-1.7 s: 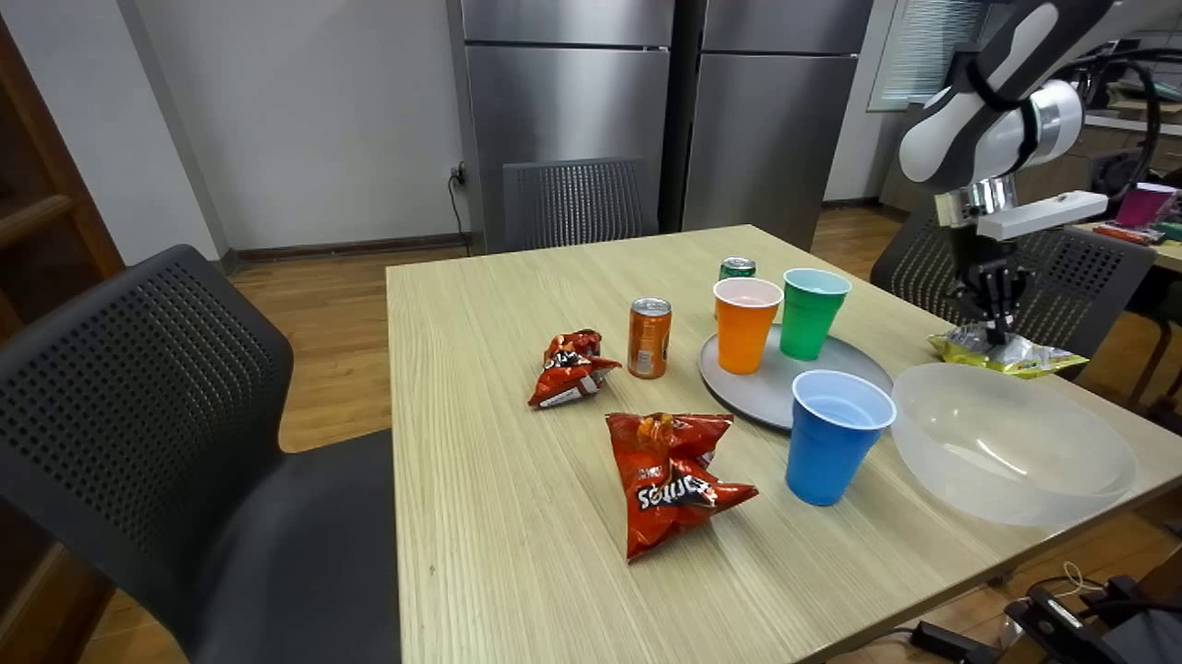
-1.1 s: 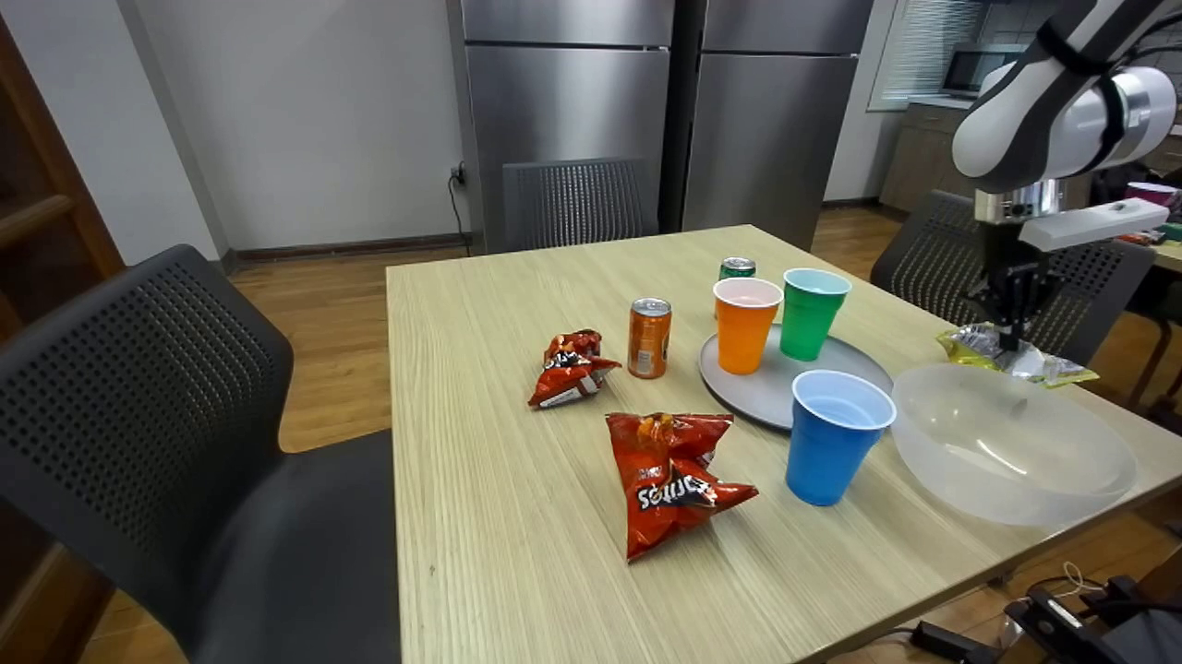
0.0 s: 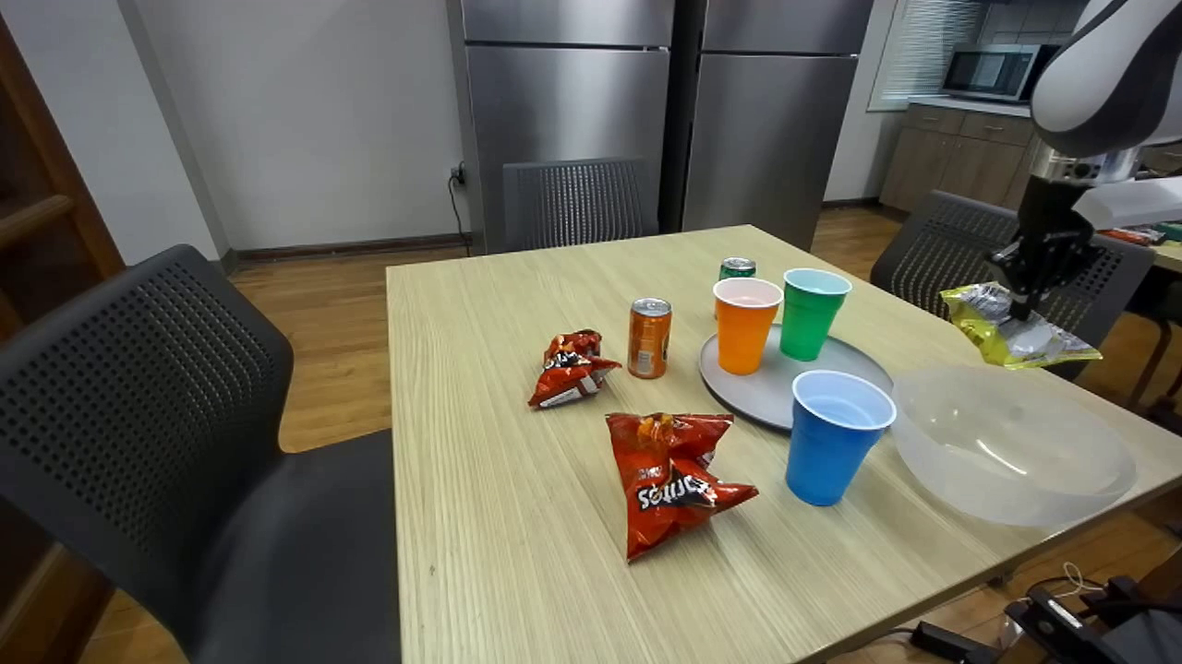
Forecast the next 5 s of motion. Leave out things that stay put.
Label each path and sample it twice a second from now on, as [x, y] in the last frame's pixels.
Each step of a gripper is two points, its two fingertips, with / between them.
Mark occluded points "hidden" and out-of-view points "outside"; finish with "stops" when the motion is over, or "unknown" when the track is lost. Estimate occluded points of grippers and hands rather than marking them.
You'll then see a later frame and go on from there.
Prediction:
yellow and silver snack bag: [1016, 330] [1020, 327] [1020, 328] [1013, 338] [1007, 347] [997, 397] [1018, 435] [1009, 421] [994, 409] [995, 409] [1004, 406]
translucent plastic bowl: [1012, 444] [1012, 444] [1012, 444] [1012, 444] [1012, 444] [1013, 445] [1021, 448] [1018, 437] [1002, 421] stops
gripper: [1020, 317]/[1019, 317] [1028, 309]/[1028, 309] [1031, 316]/[1030, 316] [1040, 323]/[1039, 323] [1013, 333]/[1013, 334] [1003, 384]/[1002, 384] [1023, 419]/[1023, 419] [1000, 410]/[999, 410] [984, 410]/[984, 410] [994, 409]/[982, 415] [1024, 395]/[988, 416]

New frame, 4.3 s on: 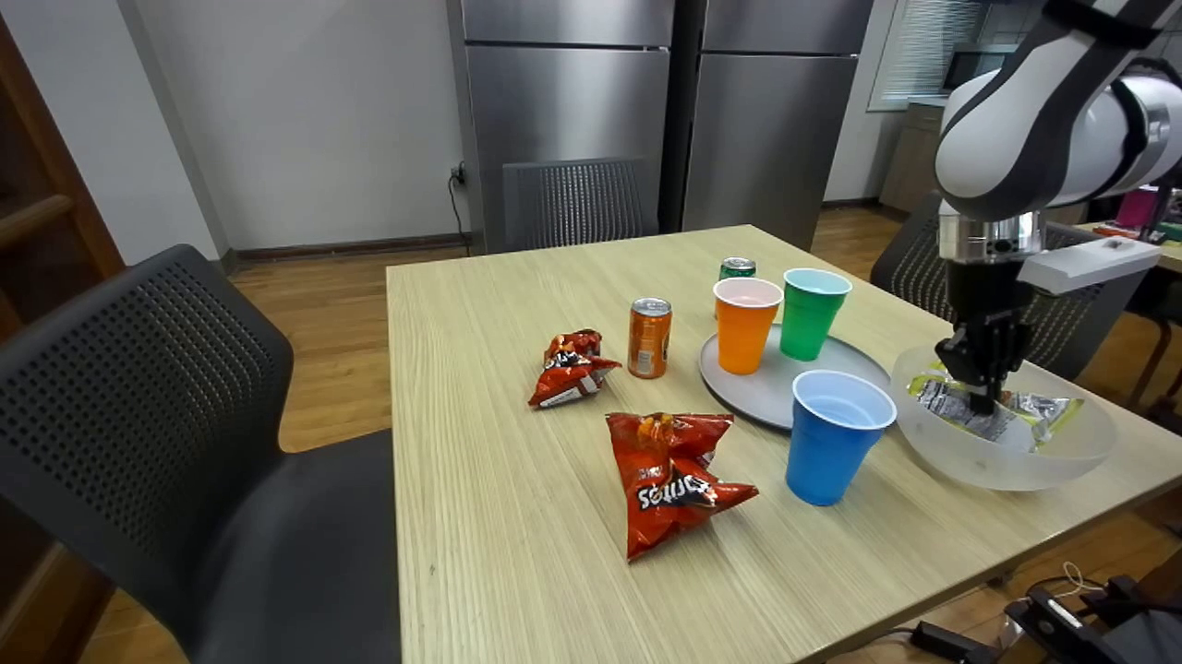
gripper: [988, 410]/[984, 412] [1012, 402]/[984, 418] [1048, 388]/[1003, 413] [1074, 387]/[1029, 413] [1072, 377]/[1030, 406] [1049, 370]/[1011, 403] [1044, 371]/[1006, 404] [1014, 359]/[978, 393] [964, 340]/[931, 374] [921, 338]/[887, 370] [896, 351]/[861, 382]

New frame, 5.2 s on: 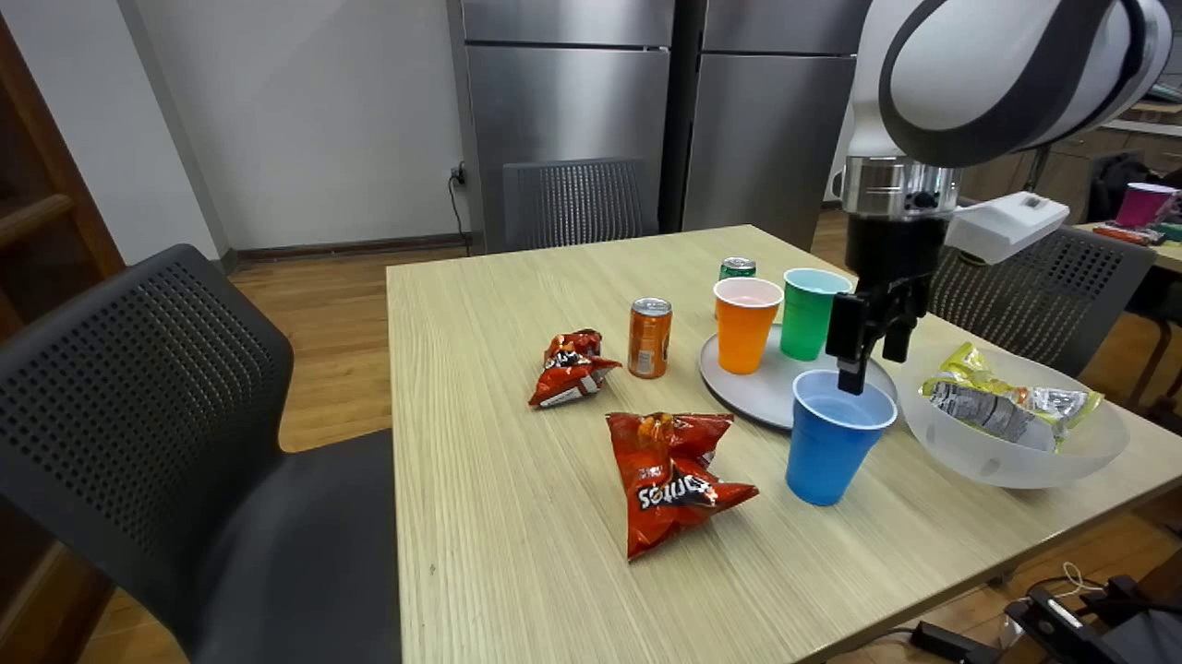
blue plastic cup: [835, 437] [836, 435] [839, 430] [842, 430] [847, 397] [848, 355] [850, 330] [850, 326] [848, 339] [849, 349] [852, 357]
gripper: [889, 360]/[854, 391] [873, 382]/[852, 400] [863, 391]/[861, 392] [864, 391]/[863, 393] [873, 361]/[873, 363] [874, 323]/[873, 323] [883, 295]/[882, 295] [879, 301]/[878, 301] [876, 312]/[875, 313] [873, 322]/[873, 323] [873, 326]/[871, 327]

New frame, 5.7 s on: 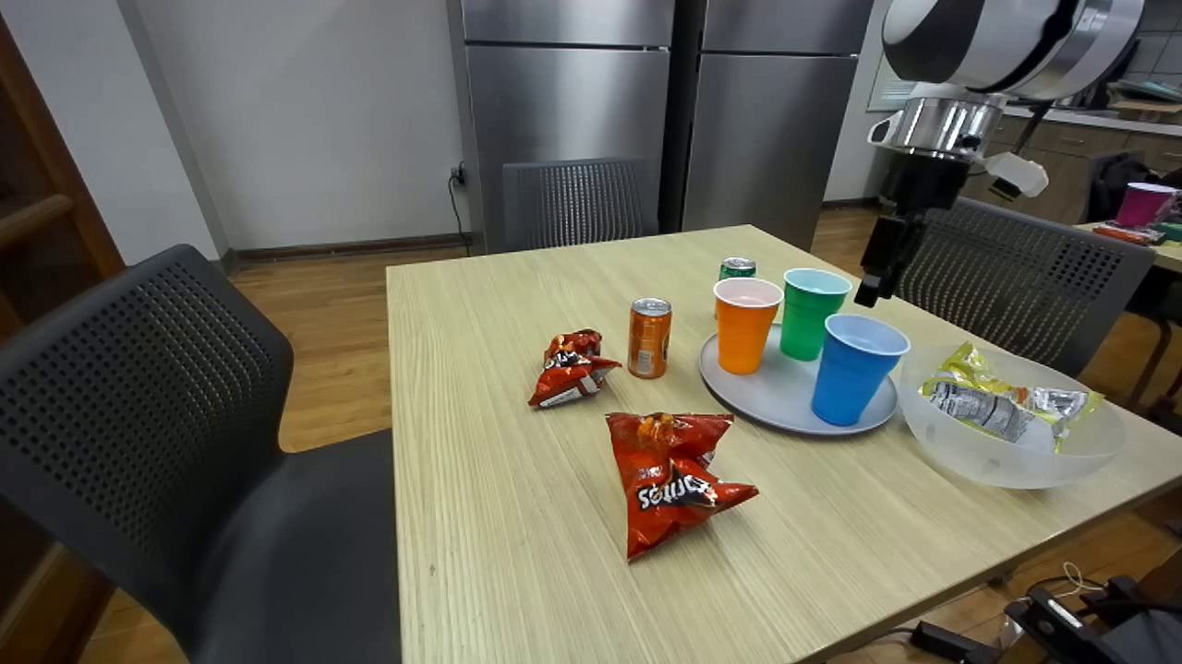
gripper: [879, 296]/[867, 306] [894, 274]/[883, 285] [893, 273]/[888, 288] [859, 294]/[869, 324] [820, 343]/[842, 395] [779, 381]/[794, 447] [719, 409]/[705, 477] [696, 426]/[662, 487] [687, 436]/[640, 490] [682, 442]/[632, 492] [669, 462]/[646, 486]

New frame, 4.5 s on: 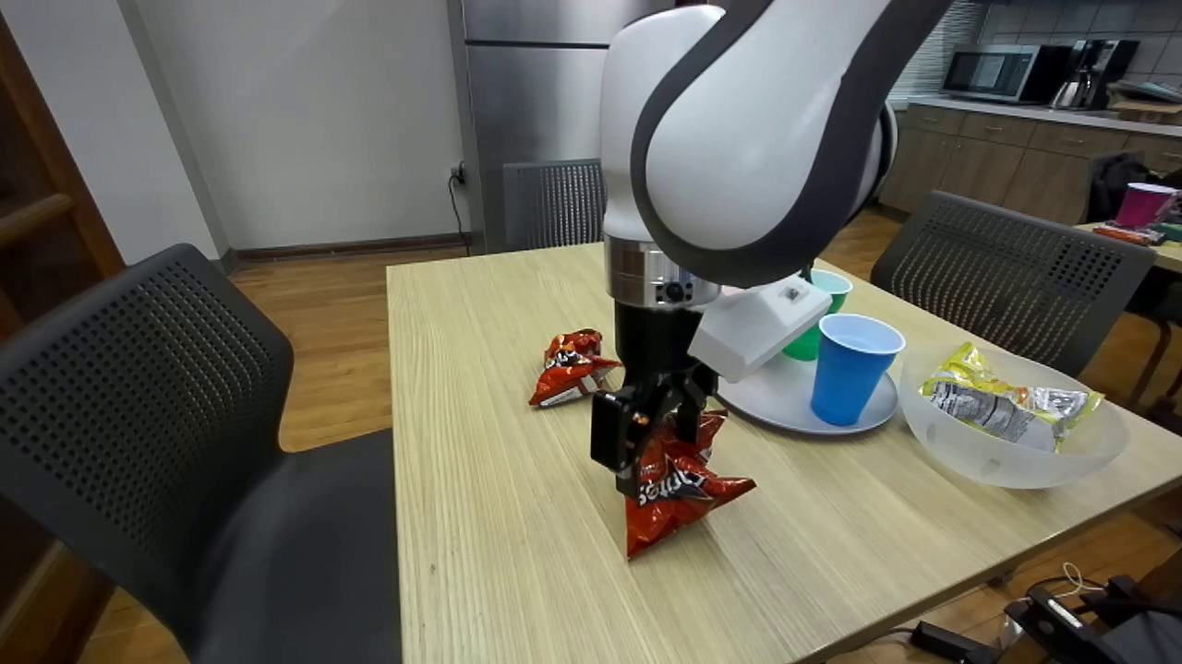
red Doritos bag: [669, 476] [666, 478] [652, 487] [652, 477] [681, 445] [725, 402] [769, 358] [824, 315] [878, 283] [933, 273] [983, 284]
gripper: [682, 442]/[632, 493] [670, 461]/[645, 487] [662, 471]/[662, 472] [663, 464]/[663, 465] [685, 437]/[685, 437] [739, 393]/[738, 394] [795, 348]/[795, 348] [855, 302]/[855, 302] [911, 270]/[910, 270] [965, 260]/[965, 260] [1020, 270]/[1020, 271]

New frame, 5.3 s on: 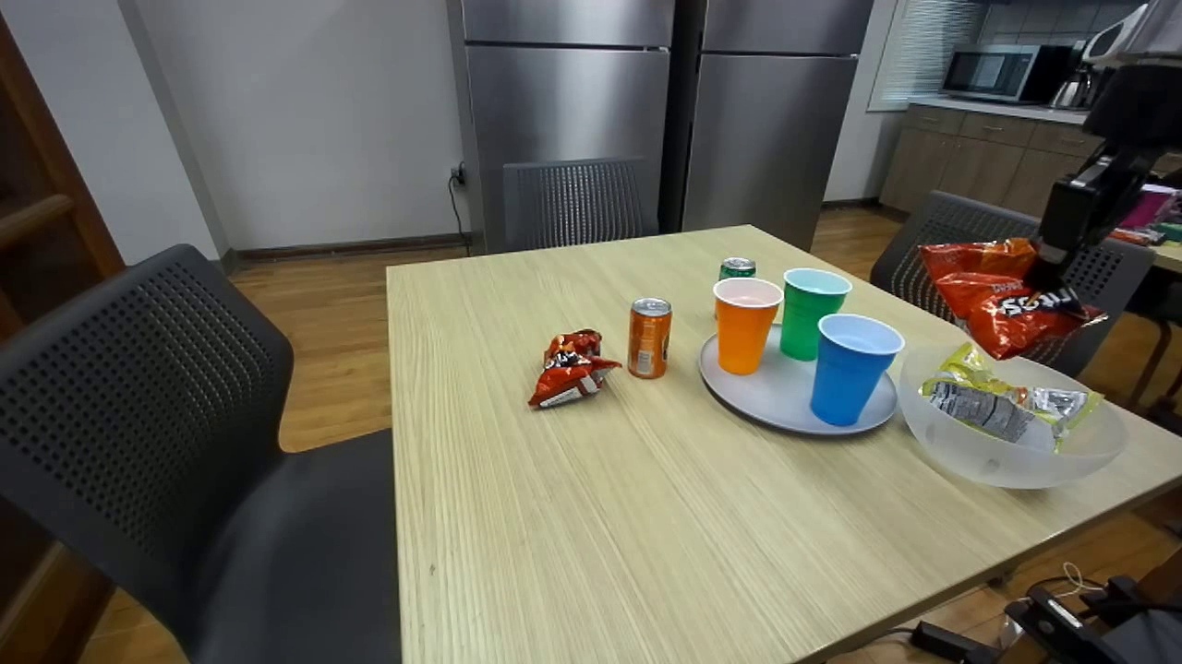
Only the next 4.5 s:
red Doritos bag: [1005, 295] [1017, 330] [1015, 355] [1011, 368] [1010, 376] [1009, 385] [1006, 393] stops
gripper: [1038, 285]/[1038, 285] [1051, 322]/[1051, 322] [1046, 342]/[1045, 342] [1035, 366]/[1035, 367] [1032, 380]/[1032, 380] [1042, 379]/[1036, 383] [1055, 349]/[1040, 363] [1059, 315]/[1045, 332] [1035, 289]/[1028, 309] [978, 273]/[980, 298]

